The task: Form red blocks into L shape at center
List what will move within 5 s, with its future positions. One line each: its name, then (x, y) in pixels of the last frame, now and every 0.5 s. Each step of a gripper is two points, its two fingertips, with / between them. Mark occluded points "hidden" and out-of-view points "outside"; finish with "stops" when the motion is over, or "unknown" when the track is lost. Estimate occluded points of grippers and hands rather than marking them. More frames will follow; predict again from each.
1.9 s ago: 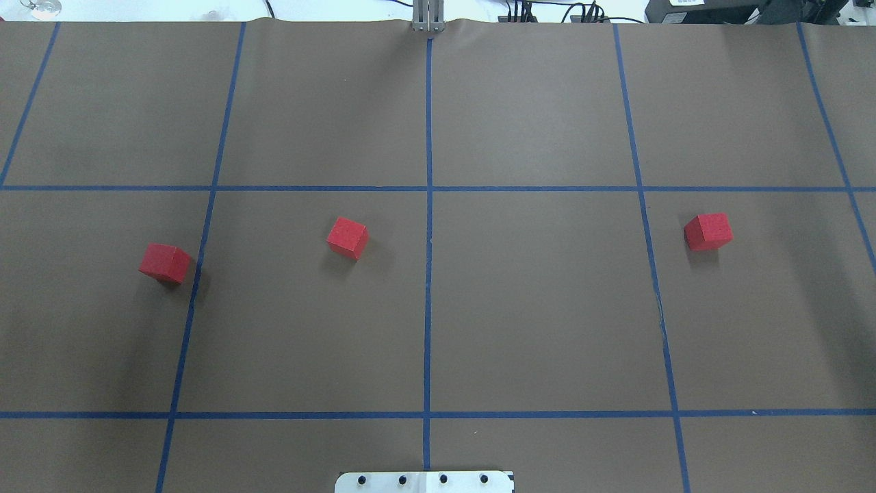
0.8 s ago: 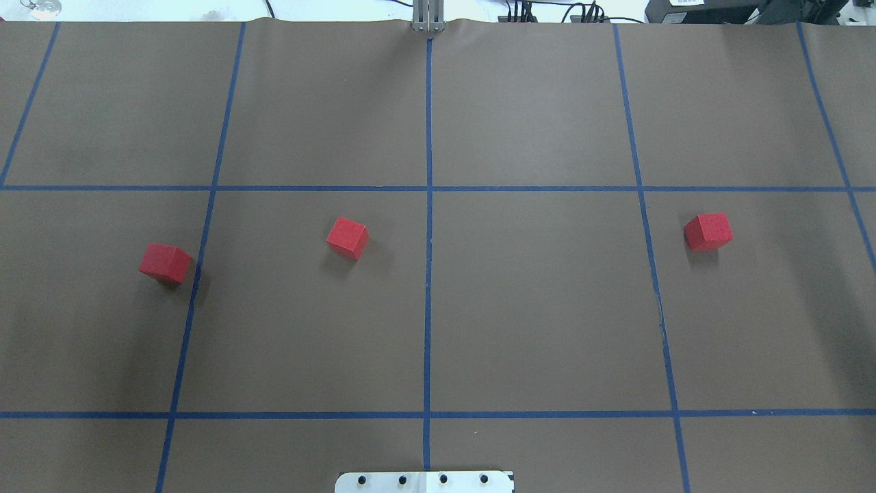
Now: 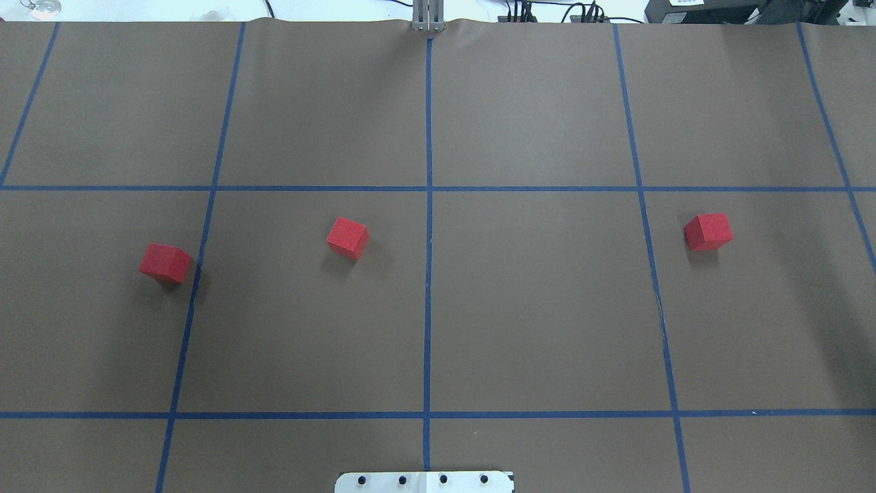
red block: (348, 238) (348, 238) (348, 238) (348, 238) (348, 238) (348, 238) (350, 236) (358, 230) (406, 209) (423, 201) (422, 209)
robot's left gripper: outside (61, 127)/(115, 123) (212, 163)/(266, 162) (299, 187)/(349, 194) (318, 213)/(365, 222) (321, 228)/(368, 238) (327, 233)/(370, 242) (345, 229)/(373, 234) (395, 207)/(425, 208) (408, 201)/(437, 202) (409, 211)/(438, 211)

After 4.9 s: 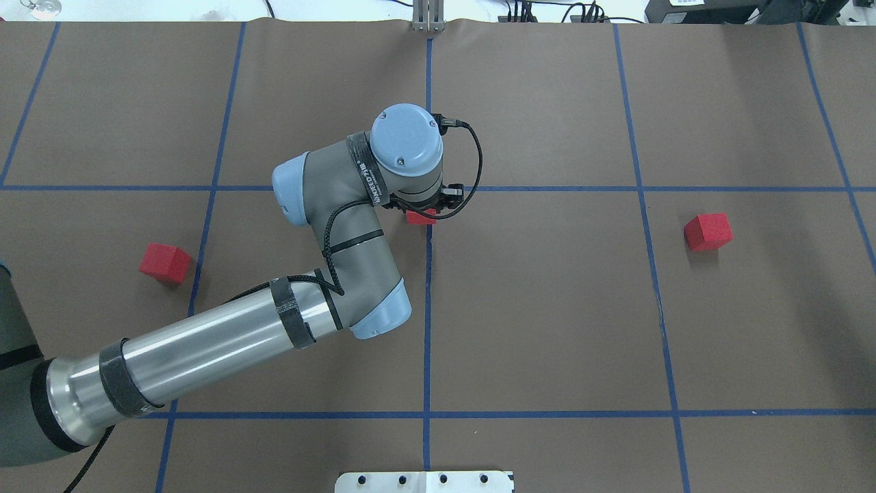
red block: (708, 231) (708, 231) (708, 231) (708, 231) (708, 231) (708, 231) (708, 231) (706, 230) (701, 226) (640, 205) (520, 236)
robot's left gripper: (408, 207)/(437, 208) (412, 219)/(441, 220) (409, 221)/(446, 222) (389, 174)/(439, 173) (309, 118)/(361, 114) (288, 111)/(341, 105) (286, 113)/(338, 107) (285, 116)/(337, 110) (280, 118)/(332, 112) (210, 128)/(263, 128) (141, 124)/(195, 128)
robot's right gripper: outside outside outside (809, 156)/(859, 154) (708, 195)/(757, 186) (695, 220)/(742, 210) (691, 234)/(737, 224) (685, 247)/(729, 237) (684, 238)/(710, 231) (610, 218)/(637, 213) (500, 258)/(529, 254)

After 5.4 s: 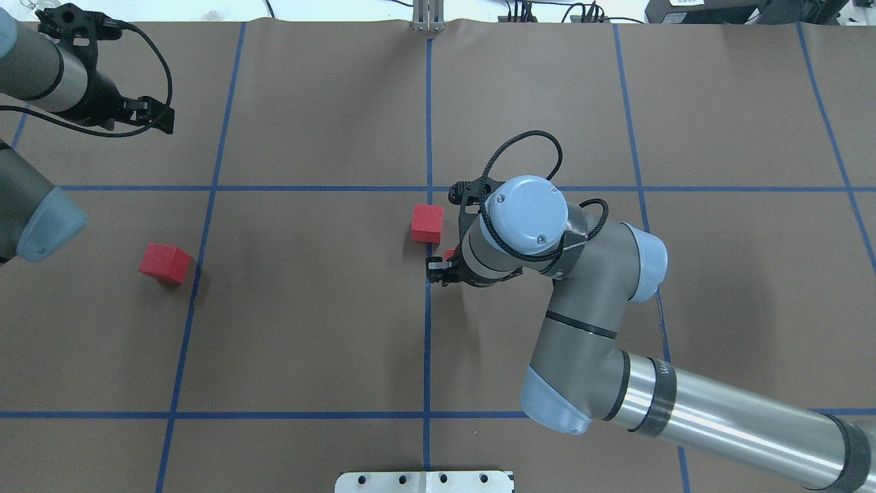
red block: (460, 259) hidden hidden hidden hidden (431, 242) stops
robot's left gripper: (115, 123)/(170, 128) (109, 126)/(164, 131) (108, 127)/(163, 131) (108, 127)/(163, 132) (107, 128)/(162, 133) (107, 129)/(162, 133) (103, 133)/(158, 137) (103, 163)/(156, 163) (141, 208)/(190, 211) (145, 230)/(194, 235) (141, 242)/(188, 247)
robot's right gripper: (444, 280)/(474, 279) (413, 279)/(443, 278) (410, 271)/(440, 271) (412, 260)/(441, 258) (416, 259)/(446, 258) (412, 256)/(452, 254) (407, 244)/(457, 243) (431, 200)/(483, 201) (470, 169)/(524, 170) (485, 158)/(539, 161) (487, 157)/(541, 161)

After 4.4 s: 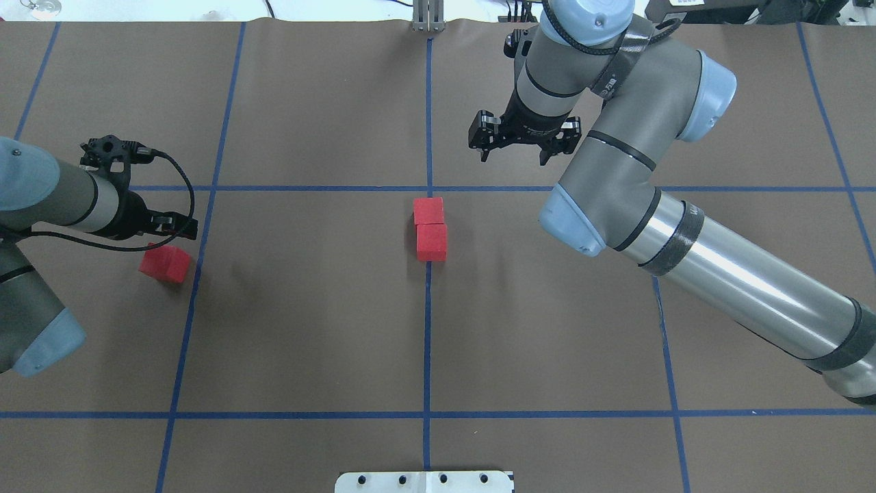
red block: (166, 263) (163, 264) (162, 265) (182, 258) (246, 222) (306, 199) (345, 195) (367, 197) (381, 201) (394, 205) (398, 205)
robot's left gripper: (145, 228)/(194, 233) (141, 241)/(189, 247) (148, 248)/(176, 252) (167, 242)/(199, 241) (227, 217)/(255, 201) (288, 206)/(302, 181) (333, 204)/(338, 179) (352, 210)/(353, 186) (366, 213)/(365, 188) (382, 219)/(380, 195) (387, 220)/(385, 195)
robot's right gripper: (484, 158)/(538, 161) (487, 157)/(541, 160) (490, 157)/(544, 161) (500, 154)/(554, 157) (553, 152)/(605, 147) (595, 166)/(644, 154) (607, 181)/(652, 170) stops

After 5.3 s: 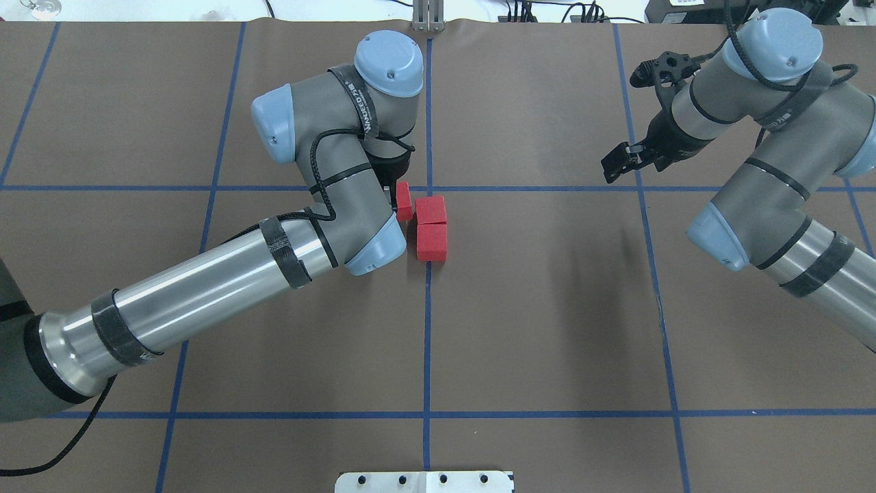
red block: (397, 201) (398, 201) (400, 207) (401, 210) (402, 211) (402, 213) stops
robot's left gripper: (383, 215)/(381, 191) (383, 215)/(380, 190) (386, 221)/(384, 196) (387, 223)/(385, 198) (388, 224)/(386, 199) stops

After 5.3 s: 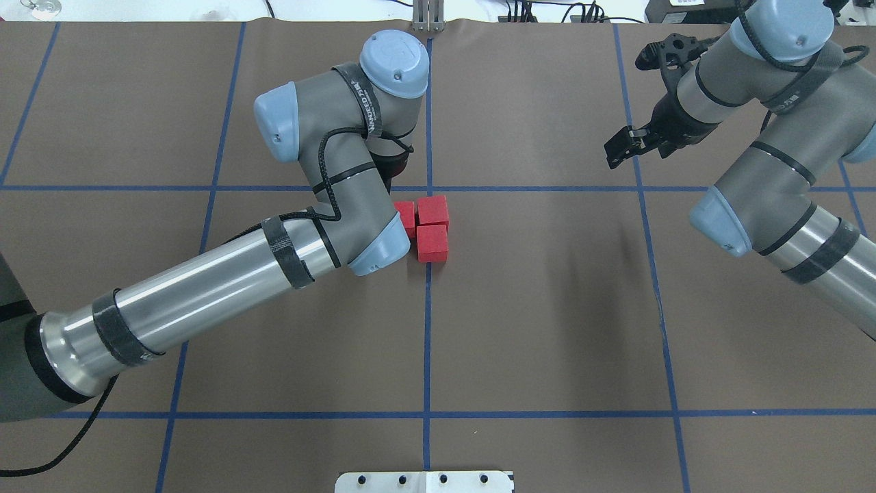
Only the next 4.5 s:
robot's left gripper: (373, 217)/(378, 174) (296, 211)/(325, 173) (173, 194)/(225, 174) (14, 165)/(78, 164) outside outside outside outside stops
robot's right gripper: (610, 164)/(657, 154) (635, 147)/(684, 140) (709, 122)/(761, 118) (796, 125)/(846, 124) (841, 143)/outside outside outside outside outside outside

